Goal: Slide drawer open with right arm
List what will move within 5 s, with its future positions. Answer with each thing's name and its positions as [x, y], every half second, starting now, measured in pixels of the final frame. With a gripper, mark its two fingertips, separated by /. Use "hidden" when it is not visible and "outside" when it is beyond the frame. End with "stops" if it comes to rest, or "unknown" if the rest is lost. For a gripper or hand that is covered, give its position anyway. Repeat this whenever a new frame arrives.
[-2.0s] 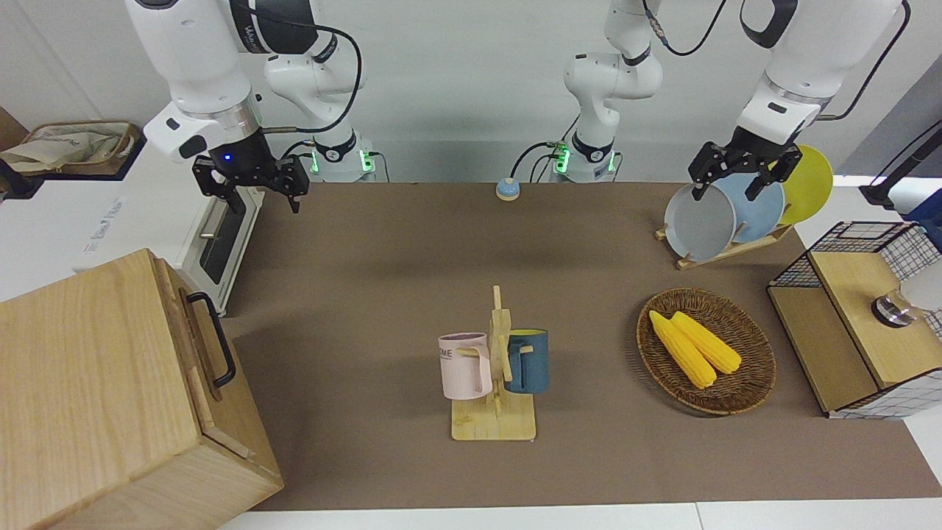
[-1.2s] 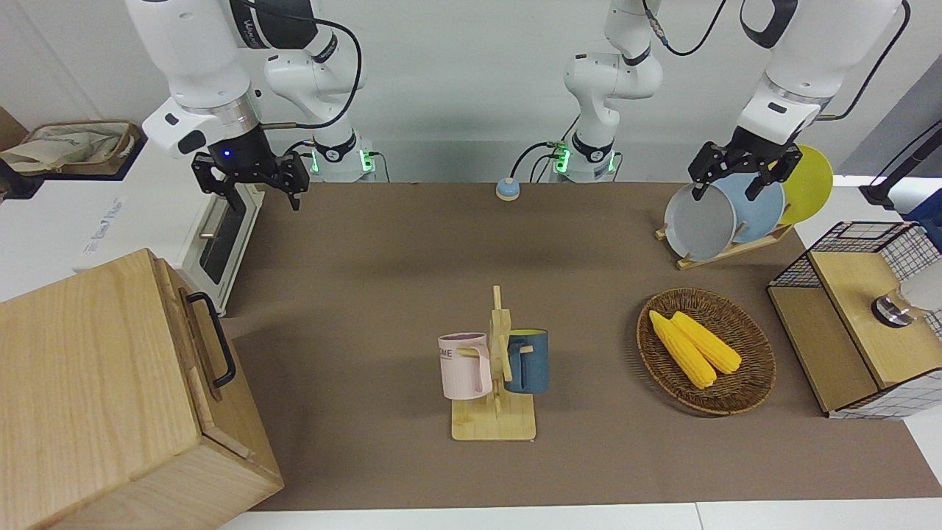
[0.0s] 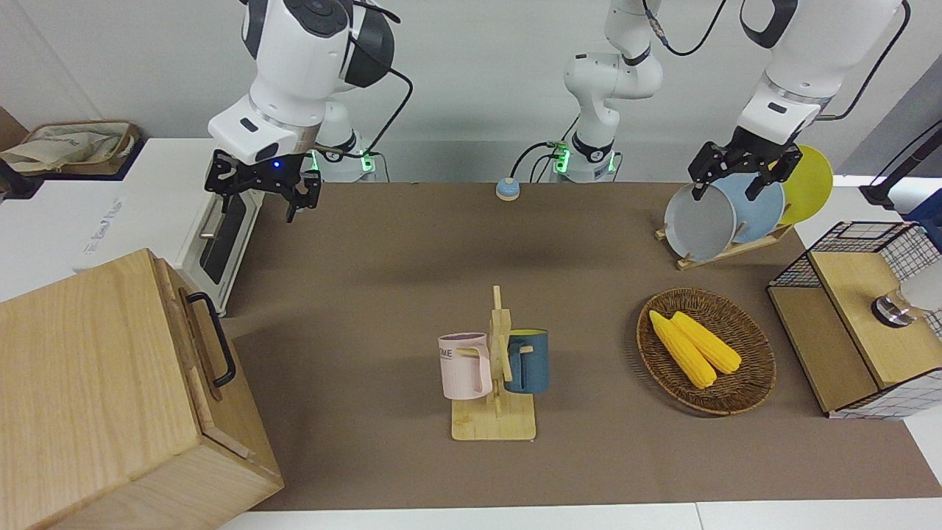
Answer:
wooden drawer with black handle: [115, 395] [115, 395] [115, 395] [115, 395] [115, 395] [115, 395] [115, 395] [122, 391] [134, 386] [164, 372] [196, 358]
small green packet: hidden hidden hidden hidden hidden hidden hidden hidden hidden [179, 349] [211, 334]
robot's right gripper: [227, 209]/[287, 218] [214, 240]/[271, 252] [218, 260]/[268, 275] [213, 286]/[255, 303] [211, 307]/[244, 326] [203, 323]/[231, 340] [206, 331]/[228, 346] [203, 341]/[208, 345] [212, 337]/[217, 341] [252, 319]/[256, 323] [292, 301]/[295, 306]

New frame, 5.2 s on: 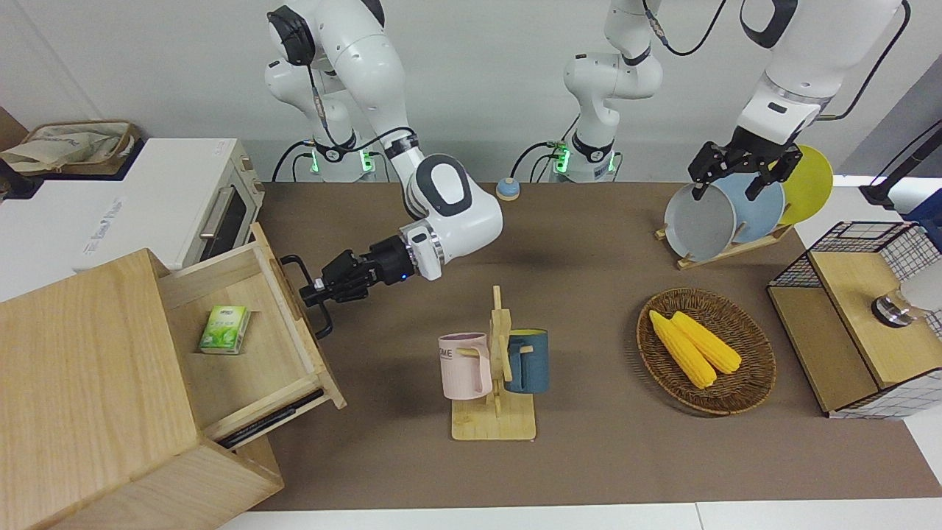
wooden drawer with black handle: [209, 352] [233, 341] [256, 330] [275, 321] stops
small green packet: [224, 328] [248, 317] [272, 306] [291, 297] stops
robot's right gripper: [304, 295]/[307, 300] [339, 279]/[341, 284] [363, 266]/[364, 271] [366, 264]/[368, 269] [366, 256]/[370, 269] [373, 243]/[381, 271] [382, 237]/[399, 263] [381, 225]/[413, 248] [351, 217]/[396, 235] [313, 205]/[367, 218] [281, 207]/[337, 216]

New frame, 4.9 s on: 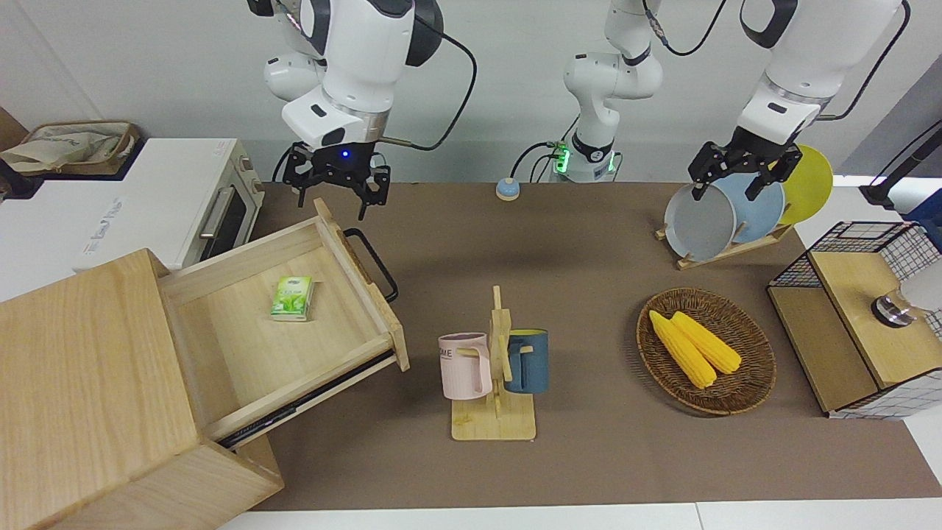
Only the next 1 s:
robot's right gripper: [286, 207]/[341, 216] [241, 212]/[297, 215] [228, 217]/[282, 217]

